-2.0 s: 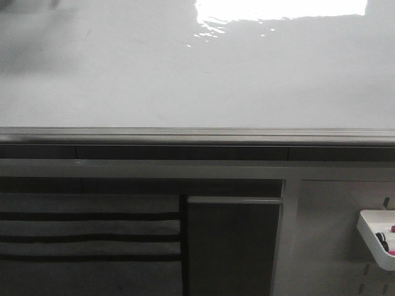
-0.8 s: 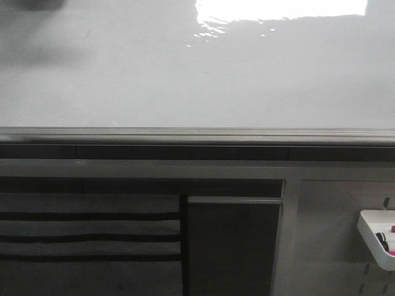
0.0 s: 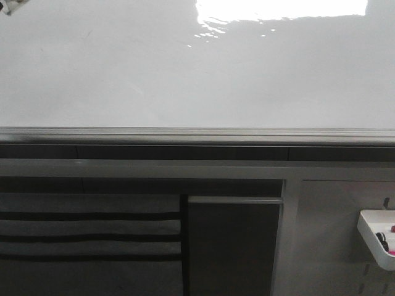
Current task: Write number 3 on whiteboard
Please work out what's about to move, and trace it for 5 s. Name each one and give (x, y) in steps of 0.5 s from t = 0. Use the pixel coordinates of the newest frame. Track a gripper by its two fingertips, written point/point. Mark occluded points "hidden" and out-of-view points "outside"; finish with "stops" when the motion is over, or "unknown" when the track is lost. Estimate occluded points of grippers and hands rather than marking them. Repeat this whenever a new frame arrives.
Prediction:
black whiteboard marker with taped red magnet: hidden (65, 5) (127, 16) (123, 17) (139, 16) (218, 8) (372, 40) (346, 27) (275, 7) (249, 38) (248, 68)
left gripper: outside (48, 49)/(52, 38) (114, 63)/(118, 44) (111, 64)/(115, 45) (111, 65)/(115, 46) outside outside outside outside outside outside
right gripper: outside outside outside outside outside outside outside (386, 11)/(394, 18) outside (260, 24)/(276, 28) (257, 55)/(275, 58)

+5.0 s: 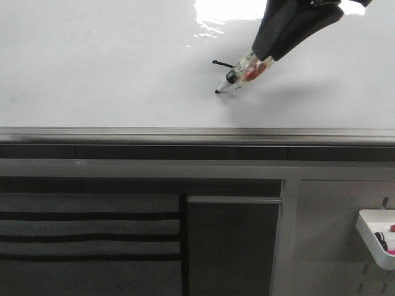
black whiteboard marker with taped red magnet: (248, 68) (231, 80) (227, 47) (229, 20) (231, 17) (232, 16) (232, 17) (205, 21) (138, 26) (70, 31) (29, 34)
left gripper: outside outside outside outside (165, 14)/(158, 6) (217, 49)/(211, 32) (220, 54)/(214, 36) (195, 56)/(188, 40) (134, 58)/(124, 46) (74, 60)/(60, 53) (39, 61)/(20, 57)
right gripper: (257, 55)/(275, 58) (237, 65)/(254, 67) (248, 30)/(261, 35) (265, 2)/(274, 9) (273, 0)/(281, 7) (274, 0)/(282, 5) (274, 0)/(282, 5) (274, 0)/(282, 6) outside outside outside

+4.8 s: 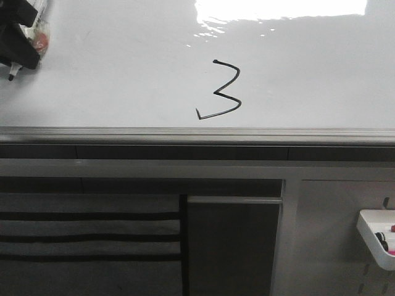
left gripper: (37, 62)/(22, 57) (41, 61)/(17, 58) (44, 60)/(13, 59) (48, 59)/(9, 60) outside outside outside outside outside outside outside

